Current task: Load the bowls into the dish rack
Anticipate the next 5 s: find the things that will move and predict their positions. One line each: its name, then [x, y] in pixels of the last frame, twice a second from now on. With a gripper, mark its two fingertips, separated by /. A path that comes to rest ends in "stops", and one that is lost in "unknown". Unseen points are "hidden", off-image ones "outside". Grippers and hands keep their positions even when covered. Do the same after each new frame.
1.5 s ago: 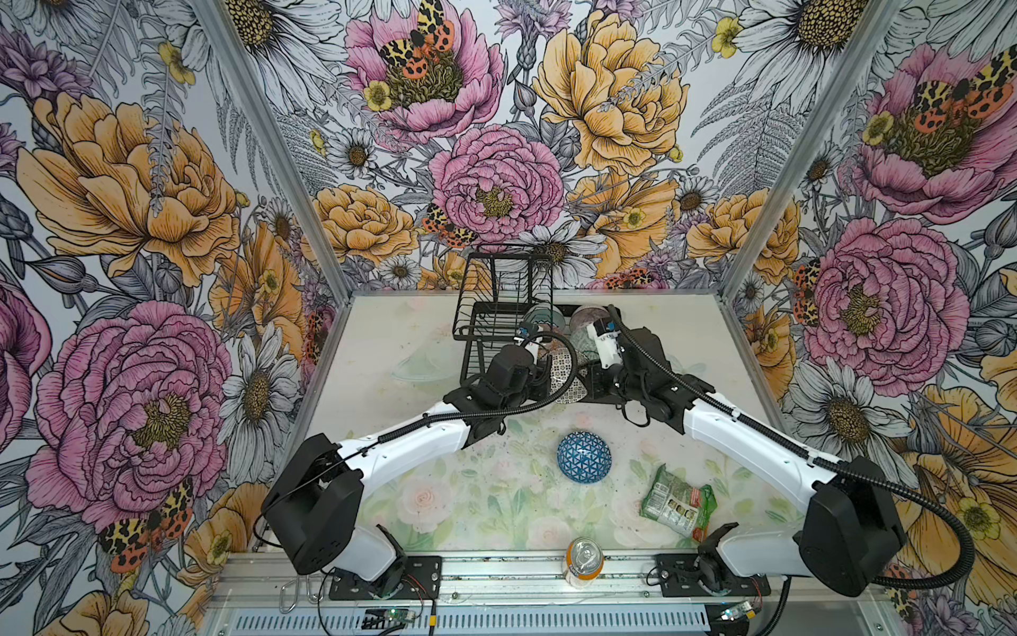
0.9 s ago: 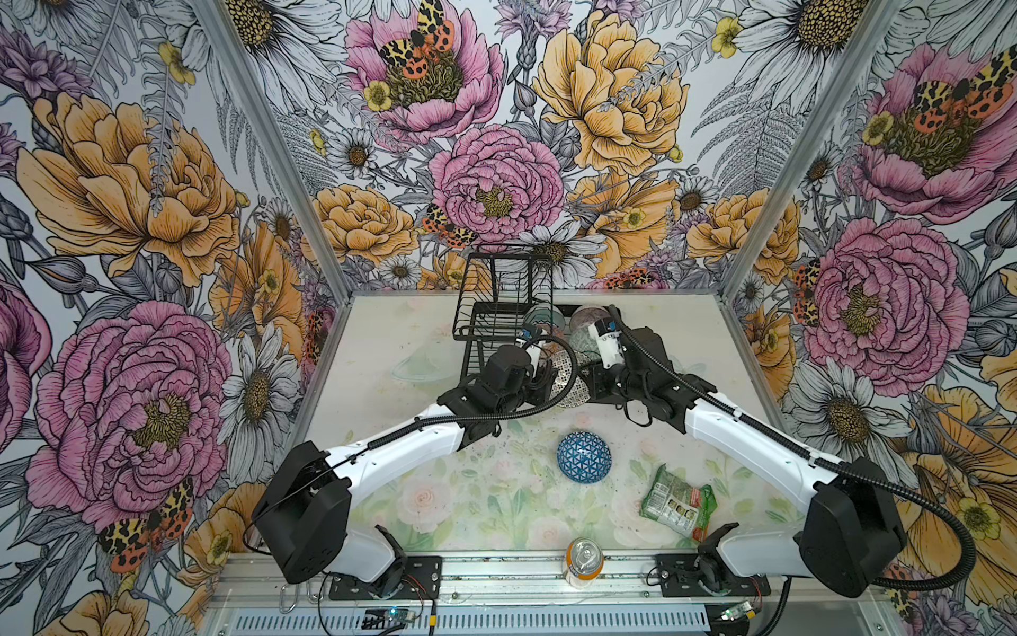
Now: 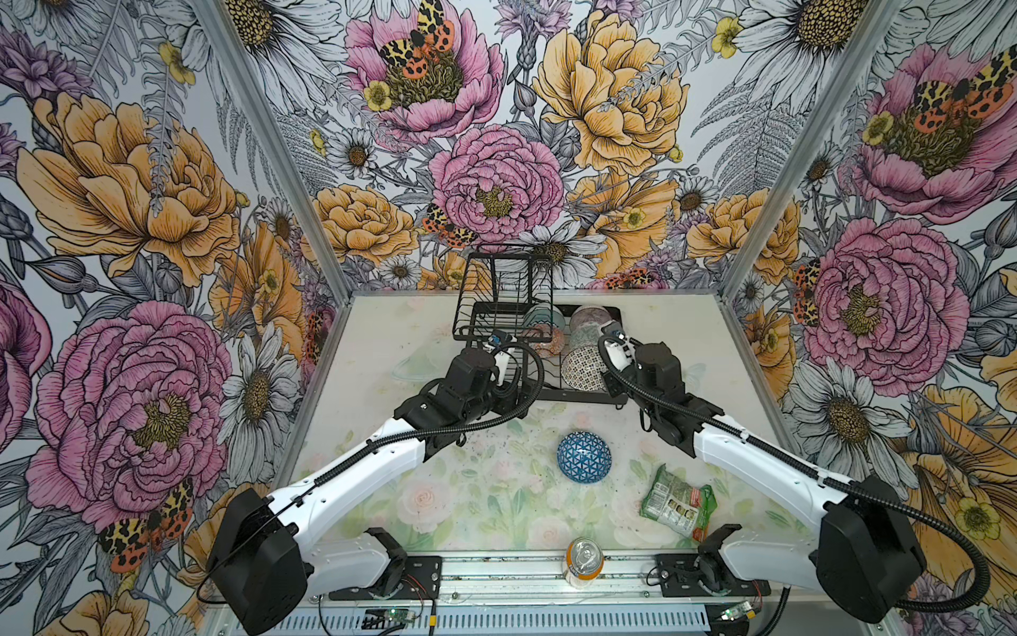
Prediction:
white patterned bowl: [583, 367] [579, 363] [575, 359] [560, 356] [551, 355] [549, 355] [546, 356] stops
robot's right gripper: [603, 351]/[606, 349] [598, 344]/[600, 341] [584, 348]/[586, 346] [570, 337]/[571, 334] [565, 332]/[567, 330] [561, 335]/[562, 333] [557, 335]/[559, 333] [555, 337]/[558, 333] [553, 344]/[557, 339] stops

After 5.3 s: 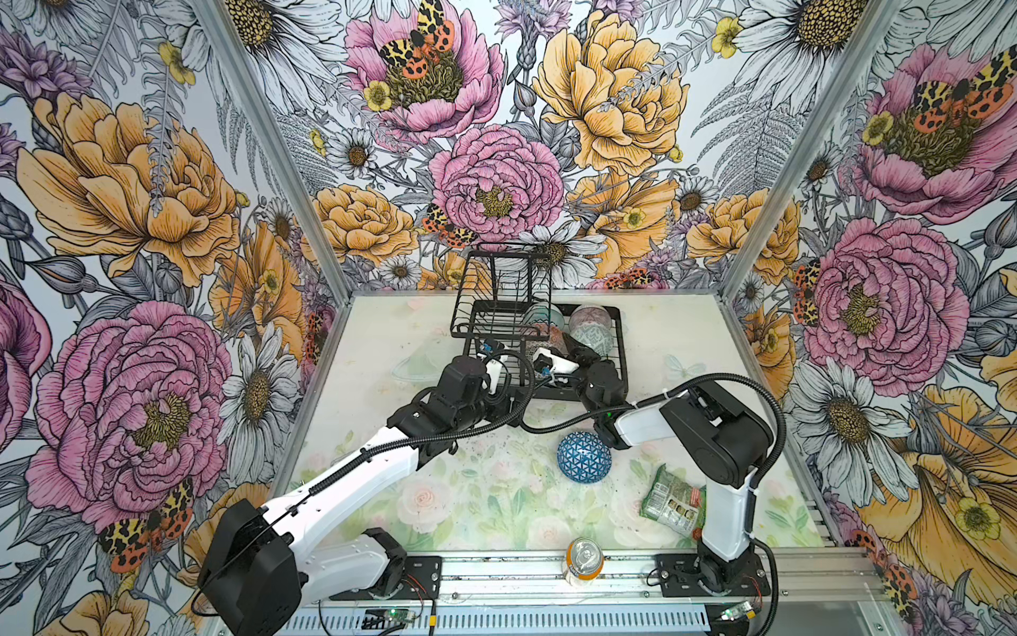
blue patterned bowl: [583, 456] [583, 456] [583, 456] [583, 456] [583, 456] [583, 456] [584, 458] [584, 466] [578, 467] [569, 429] [559, 382]
robot's left gripper: [492, 381]/[530, 396] [493, 380]/[531, 395] [489, 386]/[527, 401] [501, 404]/[539, 421] [522, 435]/[559, 454] [543, 444]/[578, 464] [555, 454]/[578, 466] [566, 459]/[570, 461] [559, 455]/[562, 456] [548, 413]/[550, 414] [537, 370]/[540, 371]
robot's right gripper: [556, 346]/[567, 333] [564, 361]/[590, 333] [584, 358]/[623, 334] [599, 357]/[639, 343] [592, 364]/[630, 351] [592, 365]/[630, 351] [592, 365]/[630, 351] [592, 365]/[630, 351] [594, 367]/[632, 353] [598, 366]/[636, 350] [593, 369]/[628, 347]

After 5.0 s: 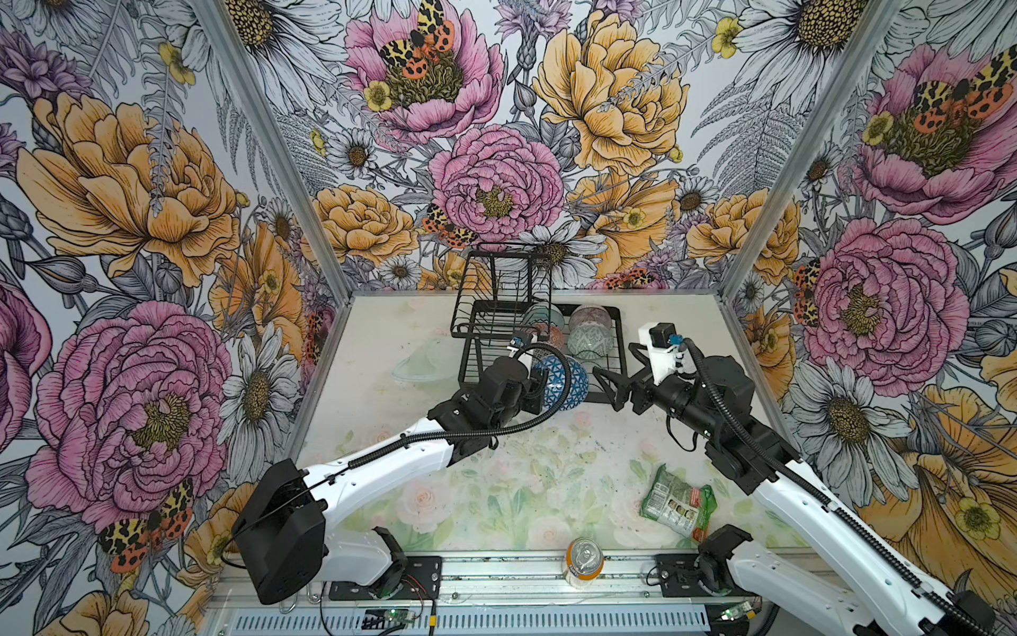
blue patterned bowl: [559, 382] [563, 372] [566, 370] [569, 370] [572, 371] [577, 372] [584, 370] [590, 365] stops
robot's left gripper: [537, 370]/[540, 371] [542, 359]/[545, 360] [546, 357]/[549, 358] [549, 358]/[552, 359] [550, 359]/[555, 361] [534, 364]/[564, 377] [511, 366]/[552, 384] stops
robot's right gripper: [593, 369]/[628, 347] [576, 364]/[605, 351] [575, 360]/[595, 355] [579, 360]/[588, 358] [583, 360]/[591, 358] [592, 363]/[595, 362] [608, 352]/[612, 351] [611, 341]/[614, 339] [603, 345]/[605, 343] [602, 338]/[604, 336] [603, 347]/[604, 345]

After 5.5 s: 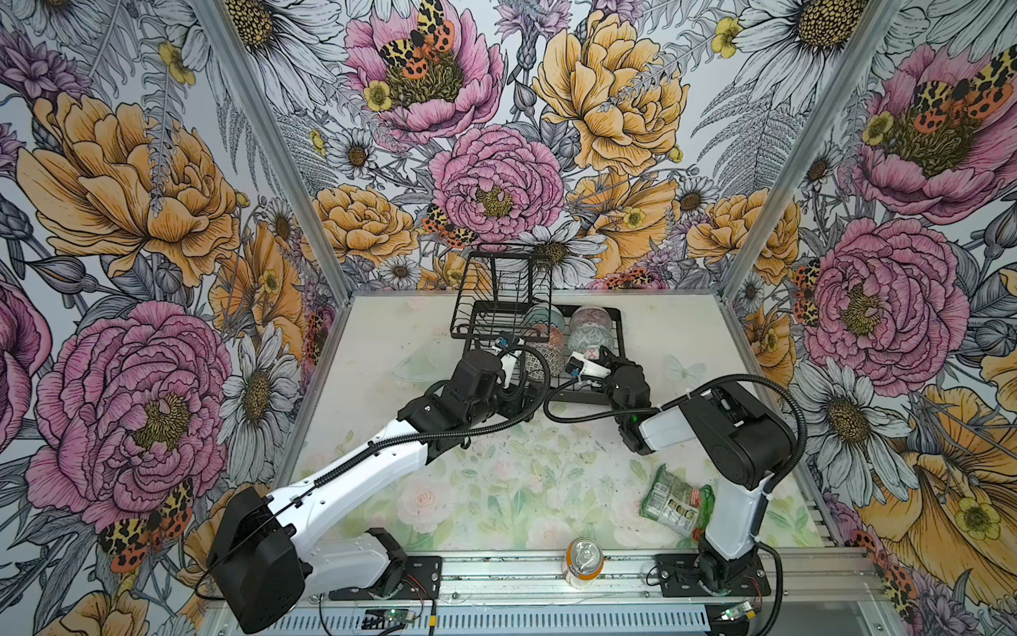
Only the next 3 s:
robot's left gripper: [503, 371]/[542, 389] [502, 371]/[542, 388] [503, 371]/[542, 389] [495, 364]/[534, 381] [423, 360]/[469, 366] [382, 376]/[425, 370] [376, 377]/[416, 370]
robot's right gripper: [602, 350]/[604, 348] [601, 351]/[604, 348] [599, 353]/[604, 345] [595, 354]/[616, 328] [652, 332]/[702, 322] [674, 375]/[718, 382] [669, 372]/[711, 379]

